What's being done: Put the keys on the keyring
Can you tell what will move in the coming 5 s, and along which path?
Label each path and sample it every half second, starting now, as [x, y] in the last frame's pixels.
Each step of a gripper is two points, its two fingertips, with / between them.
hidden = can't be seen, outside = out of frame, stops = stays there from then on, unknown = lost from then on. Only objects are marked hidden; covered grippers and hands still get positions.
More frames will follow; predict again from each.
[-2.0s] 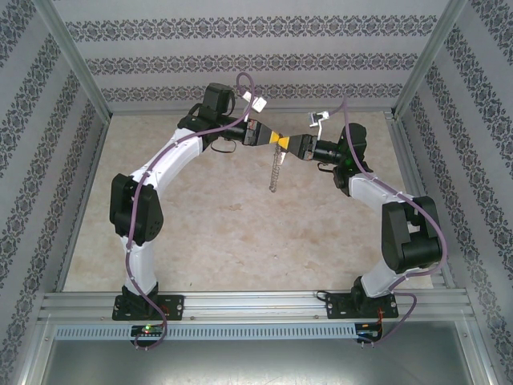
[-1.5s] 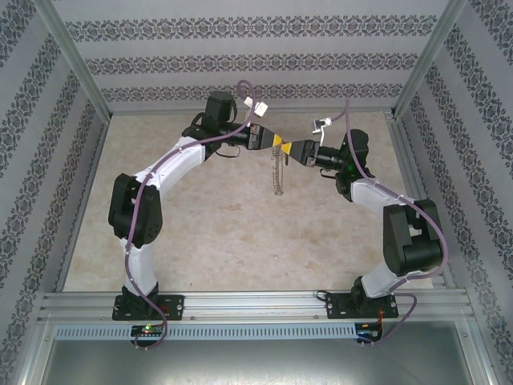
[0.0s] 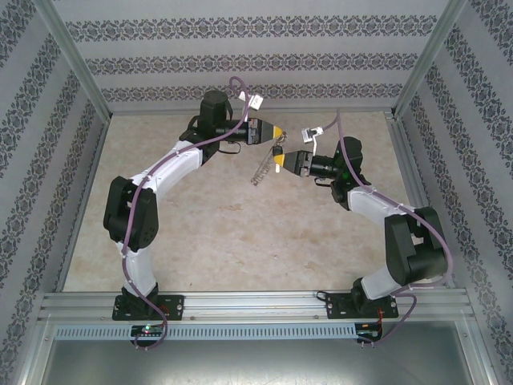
large metal keyring with small rings: [268, 159] [274, 158] [276, 158] [276, 159] [277, 159] [277, 161] [280, 165] [277, 164] [275, 166] [274, 165] [278, 159]
black-headed key: [277, 157] [281, 149] [283, 147] [284, 147] [285, 148] [285, 149] [287, 154] stops
robot's left gripper: [280, 132]/[281, 132] [281, 130]/[281, 130] [281, 128]/[281, 128] [281, 129]/[281, 129] [282, 130]/[282, 130] [282, 128]/[282, 128] [271, 128]/[274, 131] [269, 138]/[272, 141] [273, 141]/[276, 143] [278, 144]/[278, 144] [282, 139]/[282, 139]
robot's right gripper: [275, 159]/[275, 159] [300, 154]/[301, 153] [293, 136]/[294, 136] [285, 136]/[286, 136] [284, 134]/[285, 134] [283, 133]/[283, 133] [283, 142]/[283, 142] [282, 141]/[282, 141] [279, 143]/[279, 143] [279, 143]/[280, 143] [288, 144]/[289, 144]

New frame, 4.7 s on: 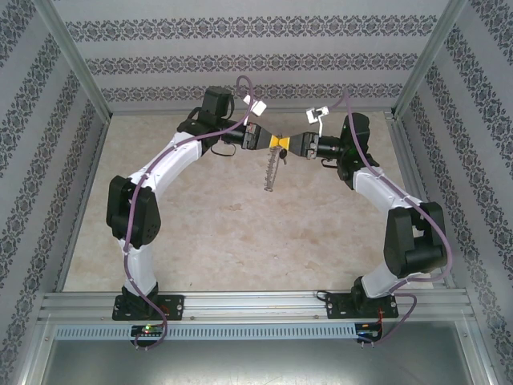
large metal keyring with small rings: [273, 164] [281, 156] [281, 154] [276, 158] [267, 160] [268, 153] [269, 153] [268, 148] stops
black-headed key: [284, 156] [289, 153] [287, 153] [282, 156] [273, 158] [277, 152] [278, 147] [276, 135] stops
robot's left gripper: [279, 143]/[279, 143] [283, 137]/[283, 137] [284, 133]/[284, 133] [283, 136]/[283, 136] [282, 136]/[282, 136] [282, 130]/[282, 130] [282, 128]/[282, 128] [276, 120]/[276, 120] [274, 115]/[274, 115] stops
robot's right gripper: [280, 142]/[280, 142] [288, 147]/[289, 147] [287, 147]/[287, 146] [282, 153]/[282, 153] [271, 155]/[271, 155] [278, 159]/[280, 158] [302, 134]/[305, 134] [291, 129]/[292, 131] [291, 120]/[292, 121] [284, 116]/[286, 118] [283, 116]/[284, 117]

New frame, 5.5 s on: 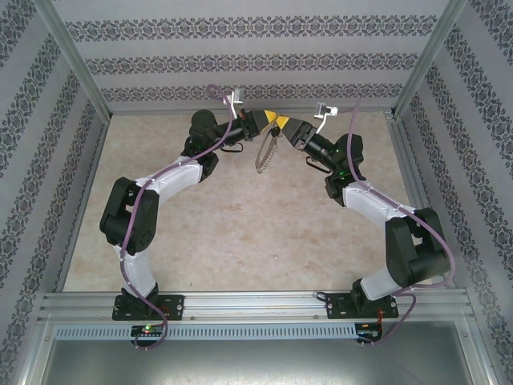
large metal keyring with small rings: [268, 147] [270, 150] [272, 153] [273, 155] [273, 155] [273, 156] [273, 158] [273, 160] [277, 160] [275, 160] [261, 158]
black-headed key: [276, 134] [278, 139] [280, 143] [281, 145] [281, 146] [281, 147] [281, 147] [281, 147] [281, 149] [277, 150] [269, 144]
robot's left gripper: [275, 115]/[275, 115] [277, 119]/[278, 119] [280, 124]/[280, 124] [282, 127]/[282, 127] [282, 127]/[282, 127] [282, 127]/[282, 127] [283, 128]/[283, 128] [284, 128]/[284, 129] [271, 123]/[275, 125] [261, 129]/[265, 132] [256, 134]/[260, 136]
robot's right gripper: [278, 119]/[279, 121] [279, 123]/[279, 124] [299, 124]/[300, 126] [286, 132]/[287, 134] [289, 130]/[290, 132] [290, 131]/[291, 133] [285, 133]/[286, 134] [285, 134]/[285, 134] [287, 133]/[287, 133] [275, 138]/[275, 138] [265, 129]/[265, 129]

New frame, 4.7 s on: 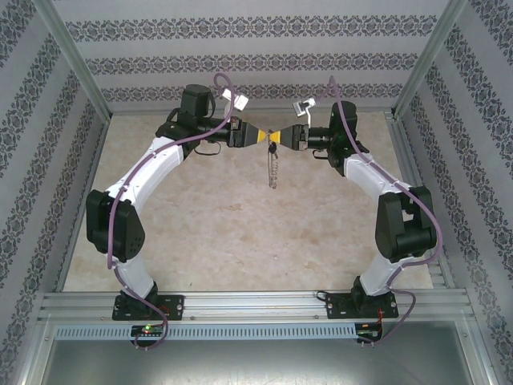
large metal keyring with small rings: [273, 160] [259, 163] [256, 168] [256, 165] [255, 165] [255, 166] [255, 166] [254, 167] [255, 164] [256, 161] [257, 158]
black-headed key: [273, 149] [264, 147] [258, 153] [258, 152] [258, 152] [258, 153] [258, 153] [258, 153] [259, 154] [260, 150] [262, 144]
robot's left gripper: [261, 133]/[264, 136] [251, 134]/[255, 136] [239, 129]/[242, 131] [246, 137]/[248, 138] [248, 138]/[250, 140] [246, 139]/[249, 141] [249, 140]/[251, 142] [253, 141]/[254, 142] [253, 142]/[253, 142] [256, 141]/[256, 141] [257, 134]/[257, 134]
robot's right gripper: [271, 137]/[271, 137] [255, 130]/[255, 129] [257, 142]/[257, 142] [256, 139]/[256, 139] [255, 140]/[255, 140] [256, 142]/[256, 142] [255, 141]/[255, 141] [255, 141]/[255, 141] [255, 142]/[255, 142] [270, 140]/[273, 138] [273, 152]/[279, 148]

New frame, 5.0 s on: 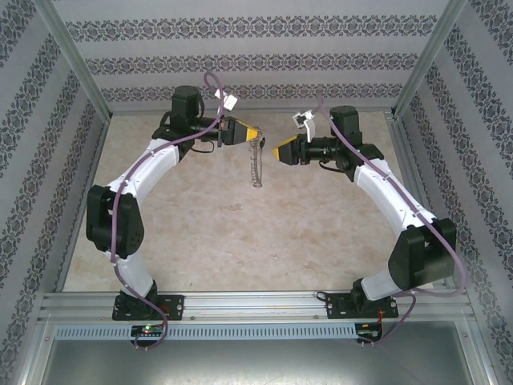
large metal keyring with small rings: [257, 158] [261, 160] [258, 159] [255, 158] [259, 159] [262, 157] [261, 157] [260, 159] [262, 159] [269, 160] [266, 168]
black-headed key: [262, 144] [266, 148] [265, 149] [260, 151] [263, 149] [265, 147] [266, 148] [265, 148] [267, 149] [273, 152] [272, 162]
robot's left gripper: [257, 134]/[257, 134] [260, 136]/[260, 136] [260, 135]/[260, 135] [261, 134]/[261, 134] [262, 133]/[262, 133] [261, 132]/[261, 132] [261, 132]/[261, 133] [262, 133]/[262, 133] [262, 132]/[262, 132] [252, 123]/[253, 130] [257, 135]/[257, 139]
robot's right gripper: [273, 151]/[279, 147] [262, 152]/[269, 146] [263, 153]/[263, 152] [254, 156]/[255, 156] [262, 164]/[266, 160] [276, 136]/[279, 134] [268, 125]/[270, 124] [265, 131]/[267, 130] [264, 135]/[264, 134] [273, 136]/[273, 136] [267, 149]/[267, 149]

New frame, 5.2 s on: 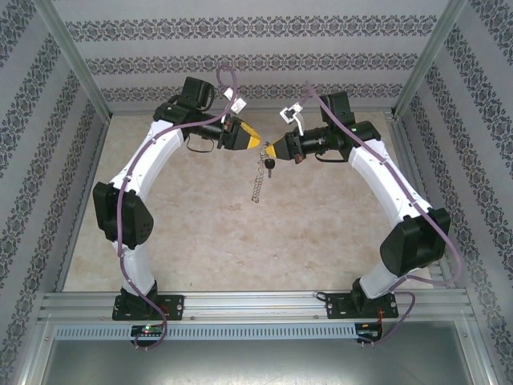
robot's left gripper: [259, 140]/[259, 143] [265, 147]/[264, 151] [266, 150]/[265, 152] [265, 153]/[265, 153] [267, 151]/[267, 151] [268, 150]/[268, 150] [269, 149]/[269, 149] [270, 149]/[270, 149] [271, 145]/[271, 146] [271, 145]/[271, 145] [271, 141]/[271, 141]
robot's right gripper: [267, 152]/[267, 151] [267, 152]/[268, 152] [267, 153]/[268, 152] [268, 154]/[268, 154] [276, 149]/[280, 146] [277, 161]/[280, 157] [271, 164]/[271, 163] [263, 167]/[263, 167] [278, 170]/[281, 166] [283, 150]/[286, 147] [273, 146]/[275, 145]

